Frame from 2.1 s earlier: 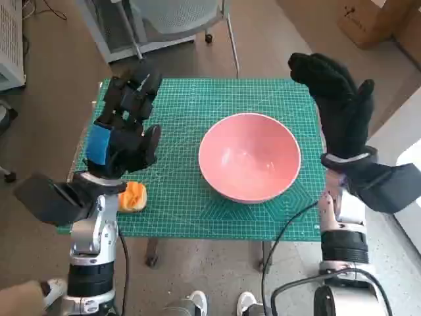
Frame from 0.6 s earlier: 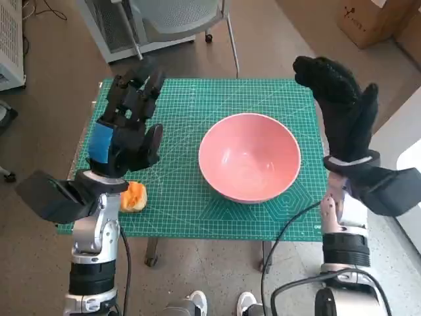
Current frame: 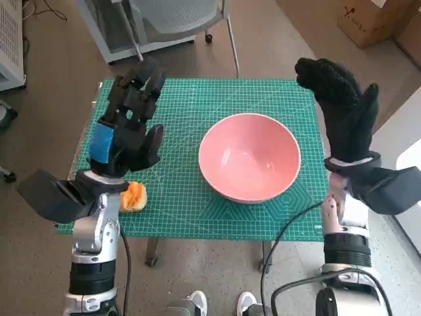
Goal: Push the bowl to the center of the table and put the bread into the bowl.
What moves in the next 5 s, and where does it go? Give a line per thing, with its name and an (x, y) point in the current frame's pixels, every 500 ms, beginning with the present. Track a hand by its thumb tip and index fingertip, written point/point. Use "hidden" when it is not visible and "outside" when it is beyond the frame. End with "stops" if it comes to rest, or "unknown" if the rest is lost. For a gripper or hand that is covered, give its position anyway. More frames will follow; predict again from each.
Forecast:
pink bowl: (249, 158) (249, 158) (249, 158) (249, 158) (249, 158) (247, 159) (237, 162) (227, 164) (214, 170) (204, 172) (201, 173)
hand on the left: (160, 126)/(160, 72) (160, 126)/(161, 72) (160, 126)/(160, 72) (158, 126)/(159, 71) (156, 128)/(157, 74) (153, 131)/(151, 76) (148, 134)/(144, 80) (143, 137)/(136, 84) (137, 139)/(128, 86) (134, 142)/(124, 89) (130, 142)/(118, 88)
hand on the right: (374, 86)/(300, 62) (378, 87)/(310, 67) (378, 93)/(317, 78) (371, 104)/(322, 97) (354, 115)/(312, 114) (332, 119)/(293, 122) (314, 113)/(276, 119) (296, 107)/(259, 115) (276, 98)/(240, 108) (264, 96)/(229, 108) (282, 82)/(237, 88)

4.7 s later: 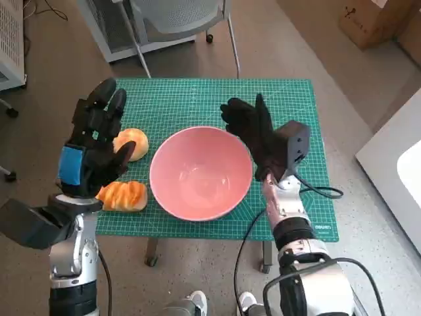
hand on the left: (133, 143)/(122, 90) (128, 142)/(116, 86) (122, 144)/(106, 81) (112, 171)/(103, 94) (111, 198)/(125, 124) (110, 209)/(140, 145) (110, 211)/(137, 153) (113, 212)/(136, 158) (116, 212)/(136, 161) (119, 211)/(136, 171) (121, 209)/(137, 175)
hand on the right: (260, 95)/(224, 108) (296, 74)/(245, 74) (329, 61)/(264, 49) (342, 69)/(269, 52) (341, 69)/(269, 53) (339, 68)/(267, 54) (339, 69)/(267, 56) (341, 69)/(269, 55) (344, 67)/(271, 54) (347, 67)/(274, 53) (350, 67)/(276, 52)

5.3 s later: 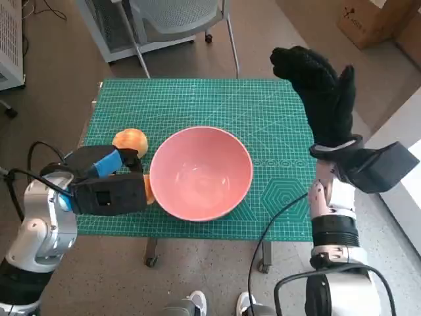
pink bowl: (201, 173) (205, 172) (205, 172) (205, 172) (205, 172) (207, 176) stops
long ridged bread: (128, 190) (123, 183) (121, 163) (119, 142) (156, 144) (194, 169) (201, 181) (201, 189) (203, 191) (206, 192) (208, 192)
hand on the left: (123, 205)/(139, 171) (118, 199)/(136, 165) (113, 179)/(137, 143) (108, 159)/(139, 121) (145, 158)/(181, 126) (177, 149)/(204, 136) (177, 145)/(203, 118) (168, 141)/(196, 93) (144, 139)/(172, 88) (117, 137)/(144, 87) (105, 141)/(130, 89)
hand on the right: (350, 67)/(276, 51) (351, 69)/(277, 53) (351, 71)/(278, 55) (351, 73)/(278, 57) (353, 74)/(280, 57) (358, 76)/(284, 59) (361, 78)/(287, 61) (363, 79)/(288, 62) (362, 79)/(287, 62) stops

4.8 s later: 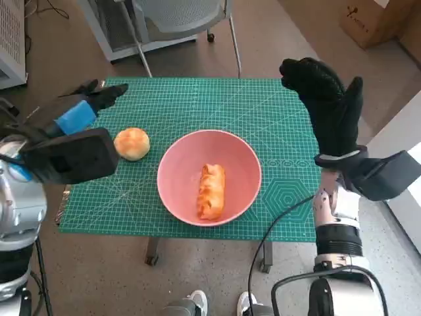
round bread bun: (130, 144) (130, 144) (130, 144) (130, 144) (130, 144) (133, 145) (136, 144) (138, 127) (147, 95) (178, 115) (201, 135)
hand on the left: (100, 136)/(127, 87) (113, 147)/(134, 93) (124, 153)/(142, 102) (128, 161)/(146, 116) (127, 167)/(145, 126) (127, 164)/(143, 127) (128, 160)/(145, 126) (129, 142)/(146, 109) (134, 112)/(150, 72) (161, 128)/(187, 93) (180, 146)/(214, 114)
hand on the right: (358, 78)/(285, 63) (360, 79)/(287, 64) (364, 78)/(290, 63) (368, 80)/(294, 63) (372, 82)/(297, 63) (374, 82)/(298, 63) (374, 82)/(298, 63) stops

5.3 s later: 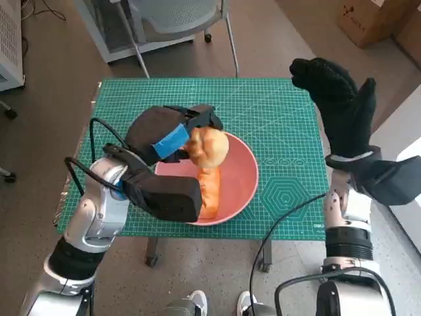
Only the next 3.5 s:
round bread bun: (207, 147) (206, 158) (212, 155) stops
hand on the left: (185, 157)/(220, 127) (187, 169)/(220, 125) (187, 165)/(212, 105) (178, 150)/(188, 79) (155, 117)/(129, 34) (139, 123)/(120, 33) (123, 129)/(111, 32) (111, 134)/(104, 32)
hand on the right: (371, 80)/(295, 63) (374, 80)/(297, 63) (373, 81)/(296, 63) (371, 80)/(294, 62) (373, 77)/(293, 59) (376, 71)/(293, 52) (380, 66)/(293, 46) (383, 61)/(293, 41)

